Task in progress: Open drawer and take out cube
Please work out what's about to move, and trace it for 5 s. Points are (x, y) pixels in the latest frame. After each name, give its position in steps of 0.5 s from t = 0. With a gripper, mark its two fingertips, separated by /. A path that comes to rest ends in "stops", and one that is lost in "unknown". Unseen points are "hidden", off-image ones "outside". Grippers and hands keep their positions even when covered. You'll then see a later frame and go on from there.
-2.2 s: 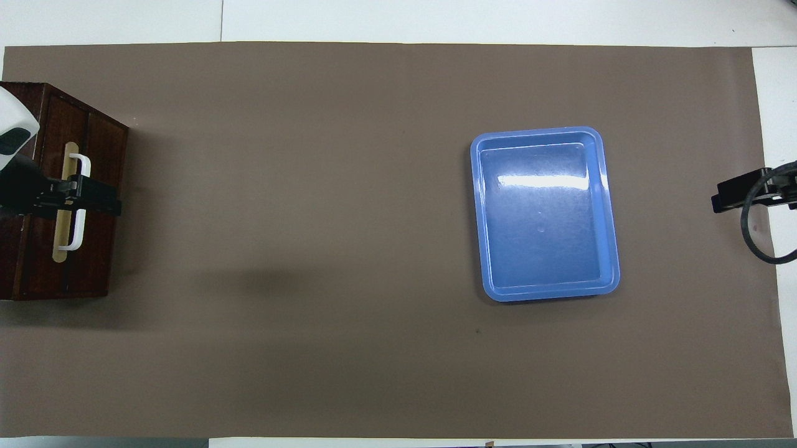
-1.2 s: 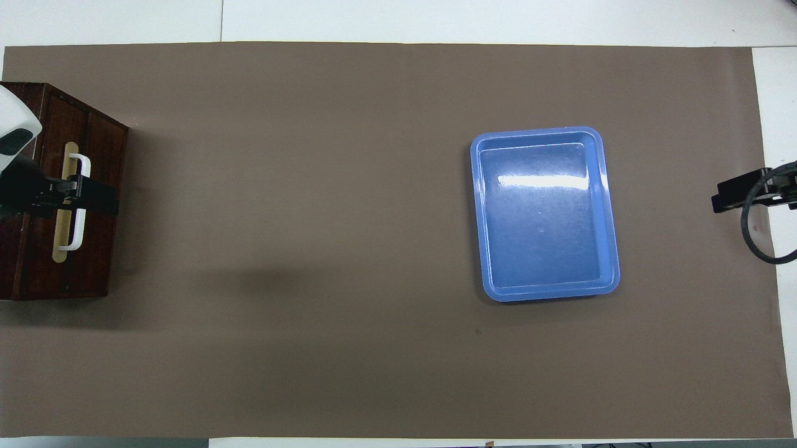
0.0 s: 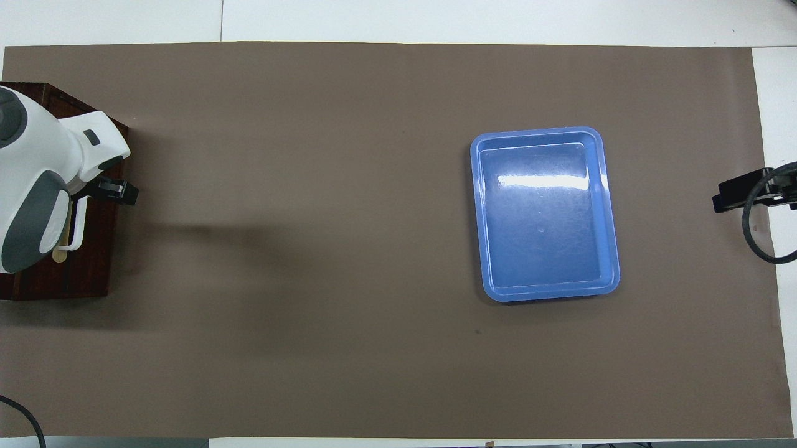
wooden drawer with white handle: (20, 195) (20, 195) (20, 195) (22, 195) (30, 195) (51, 197) (71, 197) (76, 198) (82, 198) stops
robot's left gripper: (119, 197)/(59, 184) (122, 200)/(64, 188) (128, 204)/(72, 193) (133, 204)/(78, 192) (147, 204)/(92, 190) (179, 204)/(127, 187) (191, 207)/(140, 189) (195, 210)/(145, 191) (201, 211)/(151, 191) (192, 199)/(138, 180) (162, 173)/(100, 166)

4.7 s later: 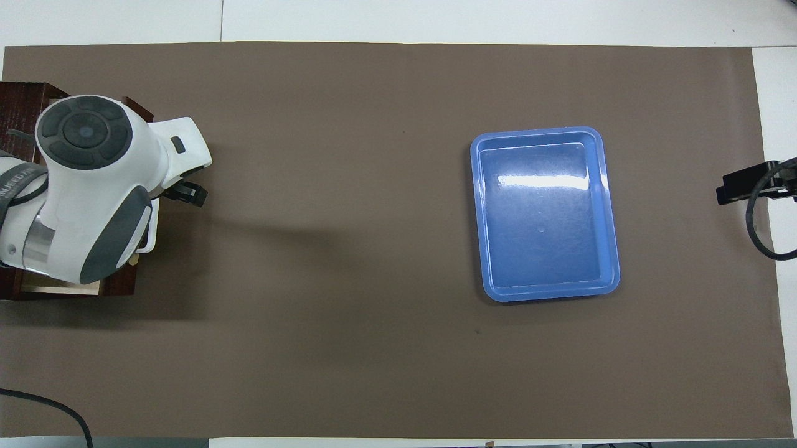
robot's left gripper: (185, 191)/(127, 173) (132, 165)/(68, 170) (101, 150)/(56, 192) (118, 154)/(81, 201) (69, 157)/(43, 210) (77, 158)/(61, 211) (84, 163)/(71, 215) (91, 170)/(79, 220) (93, 172)/(82, 222) stops

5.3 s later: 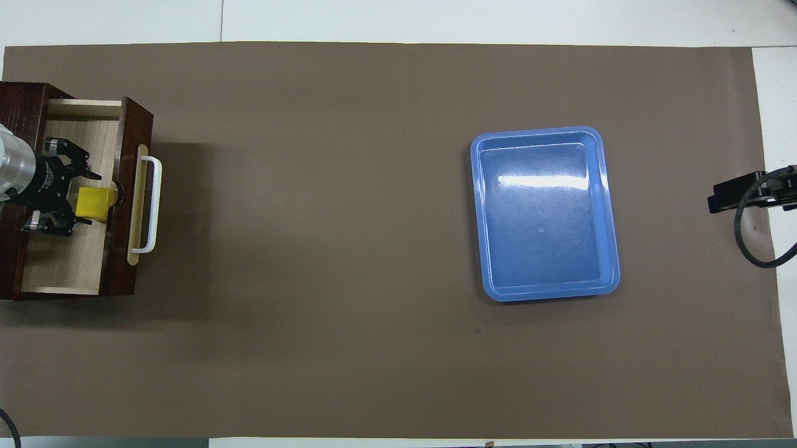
yellow cube: (96, 204) (96, 202) (89, 193) (109, 175) (192, 165) (278, 169) (293, 167) (297, 168) (300, 172) stops
robot's left gripper: (93, 178)/(85, 219) (93, 183)/(87, 212) (87, 176)/(81, 206) (92, 156)/(84, 188) (196, 145)/(195, 178) (267, 151)/(270, 185) (278, 149)/(281, 183) (281, 151)/(284, 185) (285, 154)/(288, 187) stops
robot's right gripper: (784, 201)/(715, 204) (780, 201)/(711, 204) (773, 204)/(707, 204) (743, 214)/(685, 194) (660, 238)/(619, 193) (524, 225)/(504, 171) (407, 225)/(403, 169) (363, 239)/(362, 183) (344, 216)/(346, 162) (320, 216)/(319, 161) (318, 218)/(315, 163)

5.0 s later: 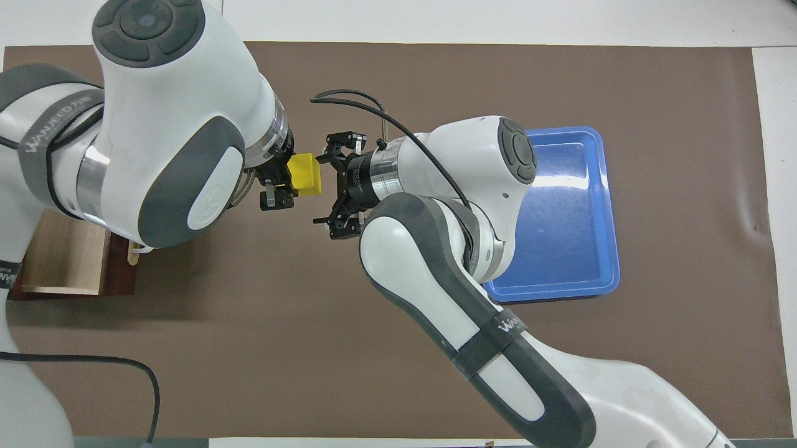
yellow cube: (303, 175) (303, 175) (303, 175) (304, 176) (306, 178) (307, 177) (307, 175) (314, 168) (364, 140) (438, 129) (506, 144)
robot's left gripper: (288, 157)/(290, 191) (288, 158)/(290, 191) (288, 158)/(290, 191) (289, 161)/(291, 194) (291, 162)/(293, 195) (292, 159)/(293, 192) (291, 155)/(293, 195) (288, 144)/(290, 202) (272, 151)/(271, 207) (189, 165)/(182, 216) (116, 169)/(106, 220)
robot's right gripper: (318, 218)/(315, 163) (317, 218)/(315, 163) (310, 214)/(309, 157) (310, 205)/(310, 162) (311, 199)/(312, 165) (312, 196)/(313, 162) (312, 195)/(313, 161) (315, 191)/(316, 157) (387, 152)/(390, 119) (489, 139)/(490, 109) (505, 161)/(504, 134)

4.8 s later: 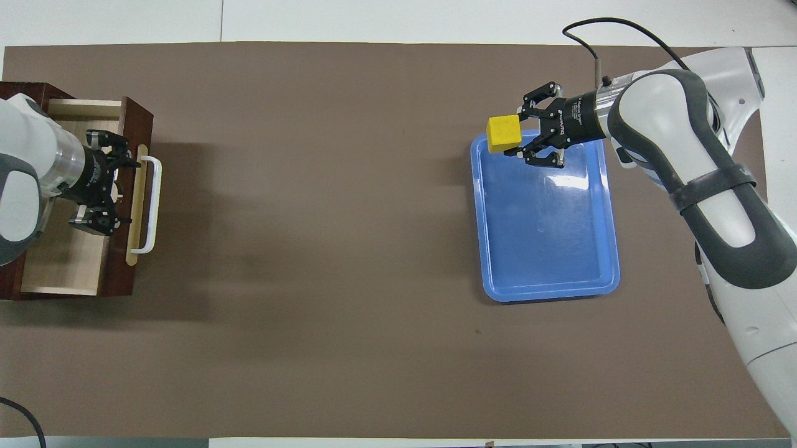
wooden drawer with white handle: (83, 198) (49, 198) (28, 196) (20, 195) stops
yellow cube: (504, 133) (508, 159) (508, 170) (506, 173) (500, 174) stops
robot's left gripper: (134, 166)/(126, 217) (93, 172)/(82, 223) (63, 172)/(50, 223) (56, 172)/(44, 224) (45, 164)/(18, 216) (59, 178)/(6, 215) (63, 199)/outside (106, 200)/(42, 213) (100, 214)/(34, 222) (112, 219)/(47, 220) (117, 220)/(51, 219)
robot's right gripper: (505, 151)/(504, 123) (509, 174)/(507, 148) (509, 185)/(507, 160) (507, 186)/(505, 161) (500, 189)/(498, 161) (504, 195)/(501, 154) (506, 196)/(501, 154) (547, 194)/(536, 146) (674, 192)/(635, 146) outside/(736, 173) (796, 177)/(729, 187)

